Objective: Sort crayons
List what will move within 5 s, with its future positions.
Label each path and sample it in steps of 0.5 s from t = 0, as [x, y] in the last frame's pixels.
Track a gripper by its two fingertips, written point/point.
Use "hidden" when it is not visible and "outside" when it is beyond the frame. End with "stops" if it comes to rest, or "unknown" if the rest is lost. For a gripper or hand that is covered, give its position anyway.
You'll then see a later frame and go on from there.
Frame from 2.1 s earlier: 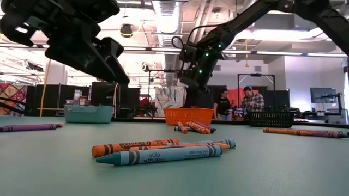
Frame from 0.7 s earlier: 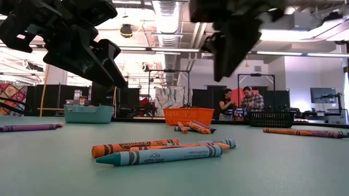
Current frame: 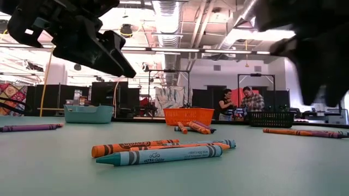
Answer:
robot's left gripper: [134, 75]/[123, 74] [153, 64]/[146, 63] [156, 62]/[149, 61] [155, 64]/[148, 64] [155, 65]/[147, 65] [155, 65]/[146, 66] [154, 67]/[145, 67] stops
robot's right gripper: [331, 106]/[310, 104] outside outside outside outside outside outside outside outside outside outside

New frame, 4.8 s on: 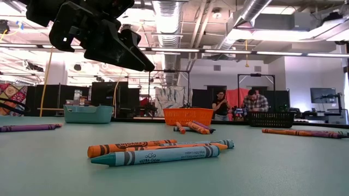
teal crayon: hidden hidden hidden hidden [231, 75] [188, 38] [184, 1] hidden hidden hidden hidden
robot's left gripper: [153, 68]/[144, 69] [153, 68]/[144, 69] [153, 69]/[144, 69] [150, 73]/[141, 73] [145, 81]/[137, 81] [166, 33]/[169, 34] outside outside outside outside outside
robot's right gripper: outside outside outside [270, 83]/[270, 83] [231, 75]/[231, 75] [189, 37]/[189, 37] outside outside stops

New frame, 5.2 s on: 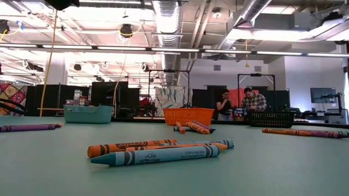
teal crayon: hidden [156, 37] [117, 79] [95, 100] hidden hidden hidden hidden hidden hidden hidden
robot's left gripper: outside [160, 33]/[160, 33] [118, 78]/[118, 78] [98, 97]/[98, 97] [91, 113]/[90, 113] [92, 107]/[91, 109] [107, 87]/[108, 89] [128, 69]/[127, 67] [148, 42]/[145, 39] [158, 96]/[154, 96] [162, 88]/[158, 87]
robot's right gripper: outside [210, 43]/[208, 46] [243, 83]/[238, 85] [276, 72]/[264, 77] [306, 58]/[287, 66] outside/[348, 61] outside outside outside outside outside

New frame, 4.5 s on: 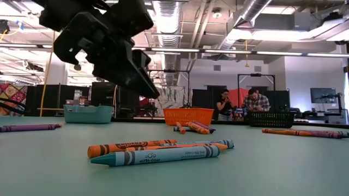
orange crayon: hidden hidden hidden hidden hidden [334, 91] [236, 85] [195, 92] [185, 102] hidden hidden
robot's left gripper: [158, 96]/[154, 96] [162, 88]/[158, 87] [158, 86]/[152, 85] [164, 79]/[158, 77] [165, 77]/[160, 74] [163, 79]/[158, 76] [129, 80]/[118, 78] [92, 58]/[77, 55] [86, 67]/[72, 61] [79, 73]/[65, 68] [62, 85]/[60, 85]
robot's right gripper: outside outside outside outside outside outside [221, 80]/[221, 80] [193, 94]/[193, 94] [183, 103]/[184, 103] [185, 105]/[187, 106] [189, 86]/[192, 88]

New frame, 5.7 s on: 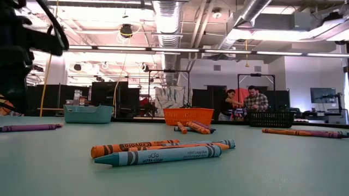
purple crayon: [28, 128] [28, 128] [28, 128] [54, 113] [81, 99] [107, 84] hidden hidden hidden hidden hidden
robot's left gripper: [26, 108]/[25, 110] [34, 114]/[34, 116] [31, 131]/[30, 134] [31, 135]/[31, 136] [45, 131]/[45, 131] [112, 86]/[112, 86] outside outside outside outside outside

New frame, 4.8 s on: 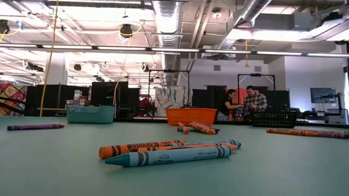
purple crayon: hidden hidden [218, 26] [244, 65] [265, 95] hidden hidden hidden hidden hidden hidden
robot's left gripper: outside outside [165, 36]/[162, 31] [141, 37]/[134, 24] [138, 35]/[134, 19] [135, 38]/[129, 21] [43, 37]/[11, 17] outside outside outside outside
robot's right gripper: outside outside [208, 50]/[208, 50] [239, 80]/[239, 80] [262, 102]/[262, 102] [261, 109]/[263, 107] [260, 89]/[261, 89] [260, 71]/[259, 73] [258, 58]/[255, 61] [257, 56]/[254, 59] [258, 54]/[254, 58]

